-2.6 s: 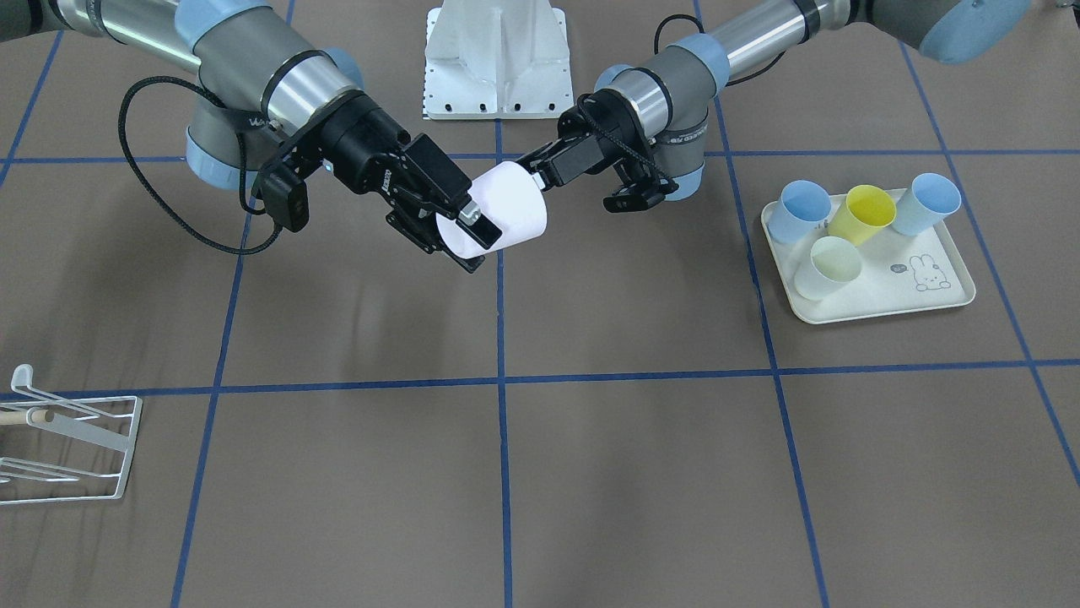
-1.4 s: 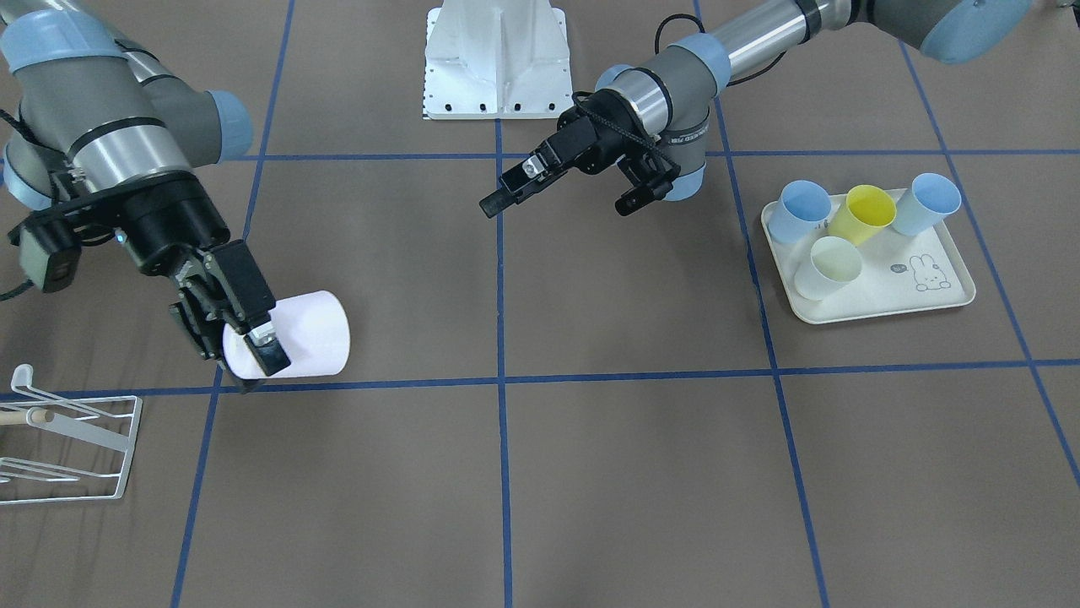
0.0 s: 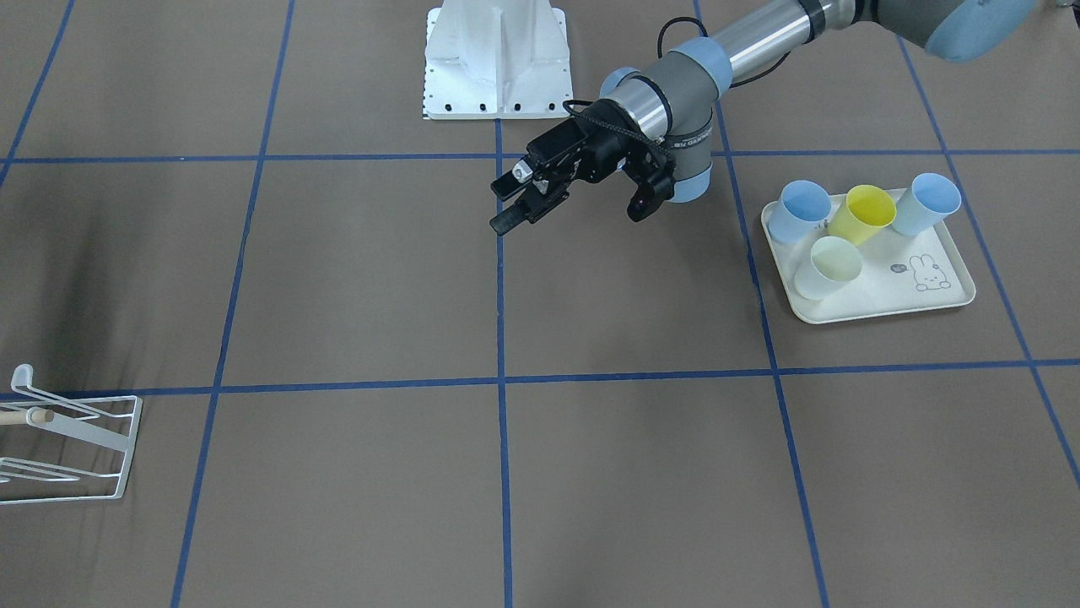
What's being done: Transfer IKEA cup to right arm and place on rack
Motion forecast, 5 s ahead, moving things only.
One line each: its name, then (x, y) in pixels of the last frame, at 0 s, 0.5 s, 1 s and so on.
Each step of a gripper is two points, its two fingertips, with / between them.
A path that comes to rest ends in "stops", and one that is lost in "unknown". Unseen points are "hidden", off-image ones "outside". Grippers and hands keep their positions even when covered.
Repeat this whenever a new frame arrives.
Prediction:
robot's left gripper: (493, 229)/(494, 195) (493, 229)/(493, 195) (492, 229)/(492, 195) (492, 230)/(492, 196) (492, 230)/(492, 197) (493, 230)/(493, 196) (519, 215)/(511, 175) (608, 200)/(572, 162) (748, 210)/(693, 181) (852, 239)/(788, 213) (882, 273)/(820, 249)
robot's right gripper: outside outside outside outside outside outside outside outside (69, 360)/(32, 384) (215, 342)/(178, 367) (283, 328)/(244, 354)

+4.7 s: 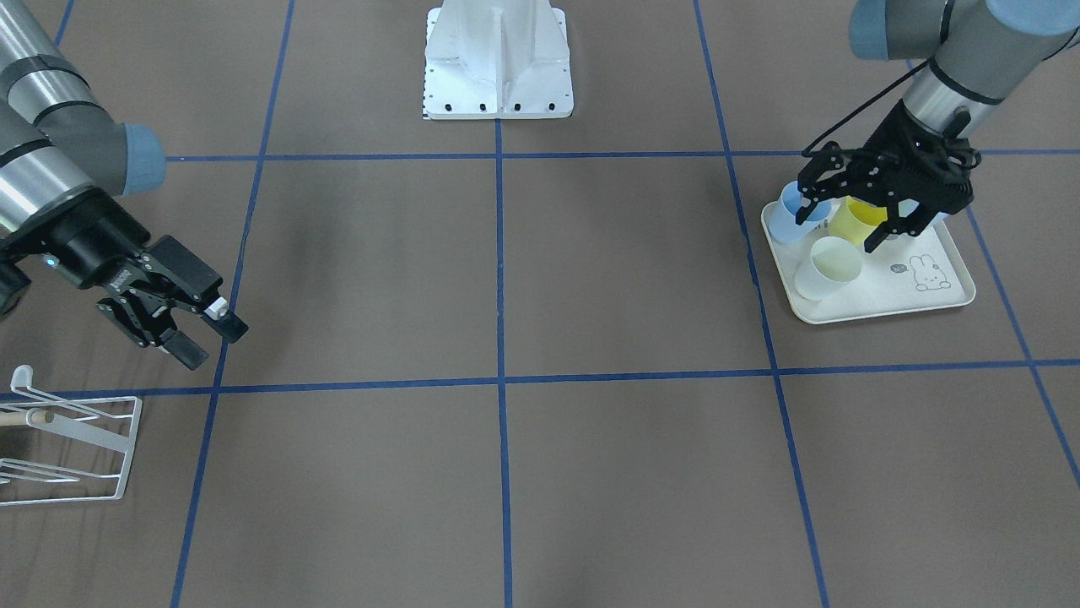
cream white cup: (829, 269) (829, 269) (829, 269) (829, 269) (829, 269) (829, 269) (827, 268) (824, 267) (832, 285) (842, 305) (852, 325)
robot's left gripper: (867, 254)/(804, 228) (887, 279)/(826, 255) (892, 289)/(840, 269) (890, 291)/(839, 272) (891, 291)/(840, 273) (888, 290)/(838, 272) (872, 286)/(828, 269) (859, 281)/(835, 271) (870, 279)/(869, 279) (948, 300)/(946, 299) (905, 318)/(903, 318)
robot's right gripper: (251, 336)/(213, 361) (290, 326)/(251, 352) (303, 323)/(264, 348) (306, 323)/(267, 348) (306, 323)/(268, 348) (305, 322)/(266, 347) (305, 321)/(267, 346) (306, 321)/(268, 346) (311, 321)/(272, 345) (319, 317)/(280, 343) (323, 317)/(285, 342)

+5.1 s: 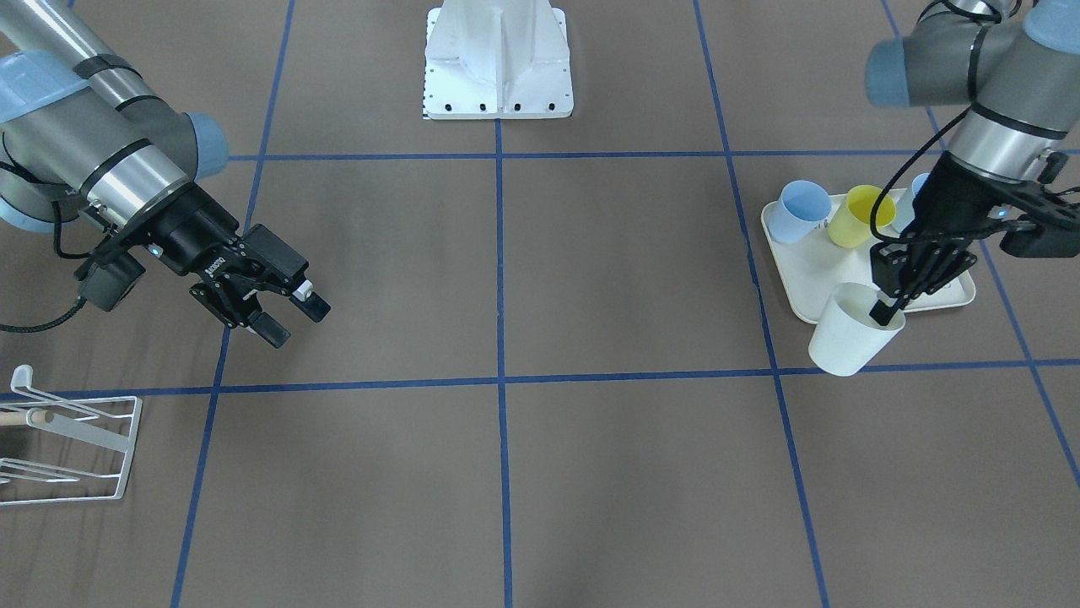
cream white cup: (854, 329) (744, 334) (649, 333) (593, 314) (543, 282) (494, 250) (478, 239) (465, 230) (458, 223) stops
robot's left gripper: (883, 321)/(881, 321) (738, 327)/(737, 327) (652, 328)/(652, 328) (588, 307)/(589, 307) (531, 269)/(532, 269) (492, 245)/(493, 245) (479, 235)/(480, 235) (465, 225)/(466, 225) (457, 221)/(458, 221) (451, 217)/(451, 217) (448, 215)/(454, 214)
robot's right gripper: (324, 317)/(286, 342) (337, 314)/(304, 337) (383, 285)/(361, 314) (432, 242)/(420, 280) (448, 235)/(436, 273) (452, 234)/(440, 273) (454, 233)/(443, 272) (455, 235)/(444, 273) (455, 235)/(444, 273) (455, 234)/(444, 273) (459, 247)/(451, 274)

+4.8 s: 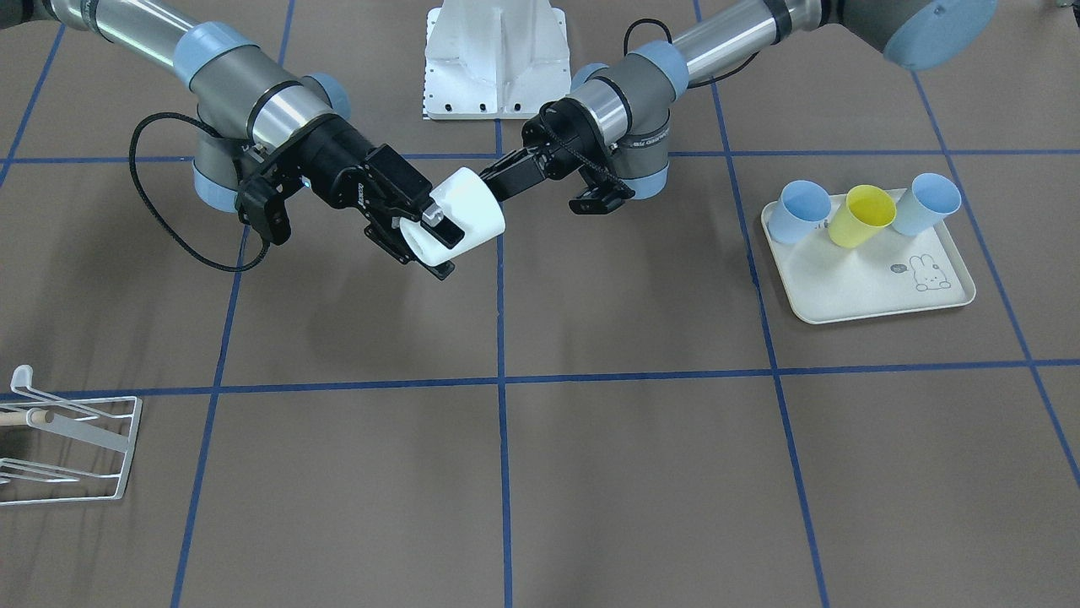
cream white cup: (452, 216) (457, 217) (424, 249) (319, 297) (157, 339) (71, 361) hidden hidden hidden hidden hidden
robot's left gripper: (450, 215)/(450, 215) (448, 212)/(467, 210) (454, 213)/(476, 205) (457, 217)/(475, 202) (469, 228)/(477, 199) (500, 231)/(503, 196) stops
robot's right gripper: (457, 239)/(446, 273) (461, 248)/(452, 274) (438, 269)/(431, 295) (340, 352)/(332, 373) (146, 398)/(113, 410) (3, 387)/outside outside outside outside outside outside

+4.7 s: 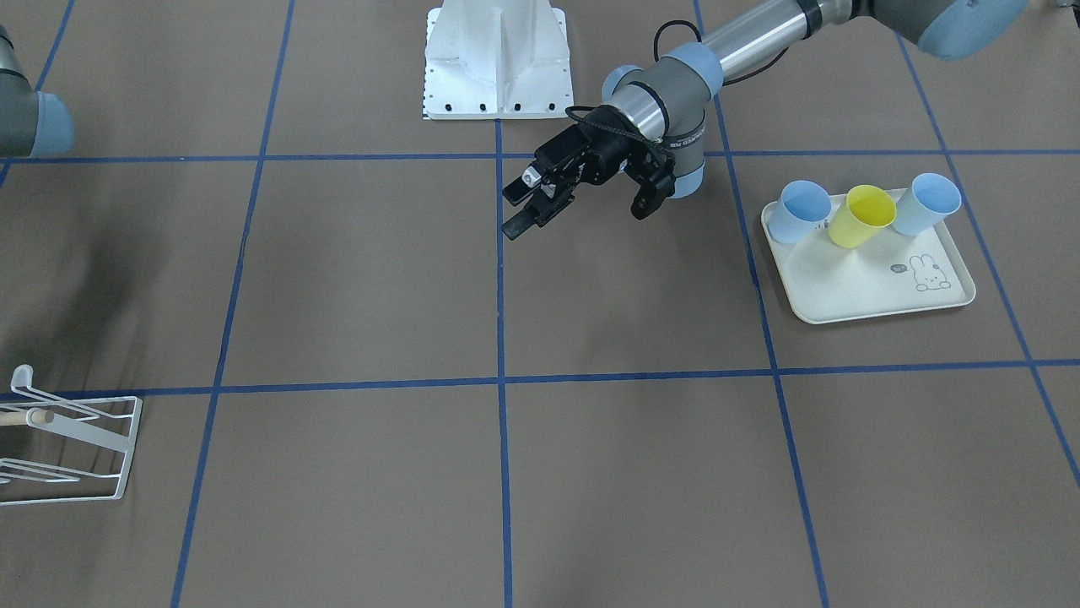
robot's left gripper: (505, 234)/(506, 201) (504, 234)/(505, 200) (503, 235)/(502, 201) (530, 216)/(504, 176) (649, 197)/(600, 166) (811, 201)/(754, 178) (957, 206)/(889, 184) (1021, 228)/(952, 205) (1034, 224)/(968, 201) (1028, 216)/(965, 194) (1013, 213)/(954, 190)
robot's right gripper: outside outside outside outside (26, 343)/outside (143, 326)/(96, 349) (232, 307)/(191, 331) (311, 294)/(270, 318) (341, 288)/(300, 313) stops

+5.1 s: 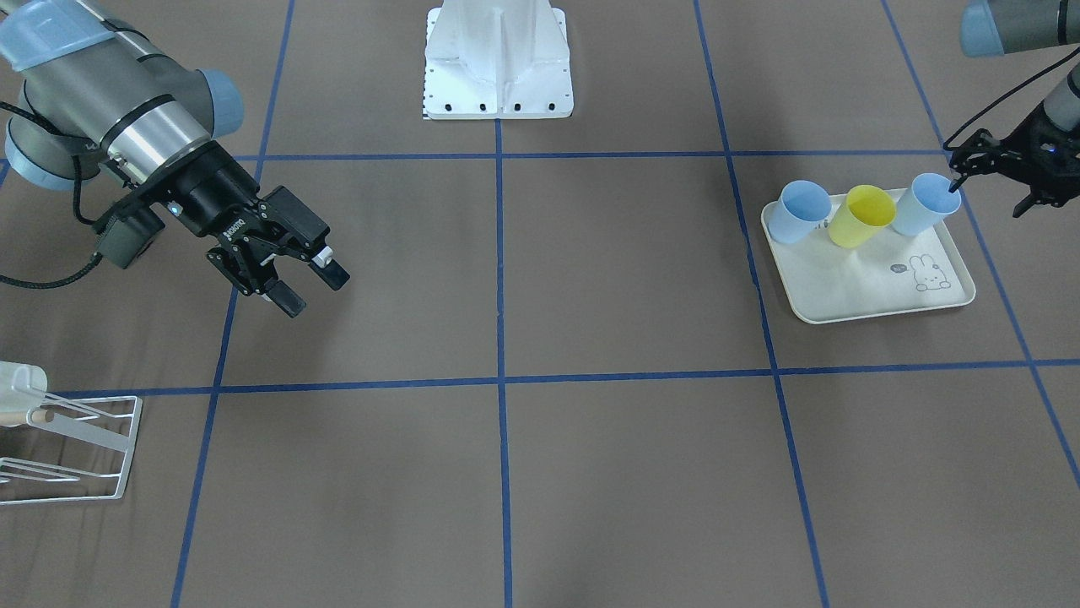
light blue cup: (925, 204) (925, 204) (925, 204) (925, 204) (928, 206) (933, 209) (950, 273) (926, 329) (740, 327) (709, 319) (677, 310)
robot's left gripper: (1010, 213)/(952, 189) (993, 215)/(941, 193) (980, 218)/(945, 202) (967, 218)/(933, 202) (951, 213)/(942, 209) (986, 225)/(984, 225) (1049, 283)/(1047, 283) (955, 319)/(954, 319) (754, 311)/(754, 311) (653, 291)/(653, 290) (668, 305)/(669, 304)
robot's right gripper: (343, 286)/(302, 312) (342, 286)/(302, 312) (342, 287)/(301, 312) (343, 285)/(303, 311) (343, 284)/(302, 310) (343, 283)/(302, 310) (344, 283)/(303, 309) (343, 284)/(303, 310) (348, 284)/(309, 309) (394, 269)/(365, 294) (491, 225)/(463, 260)

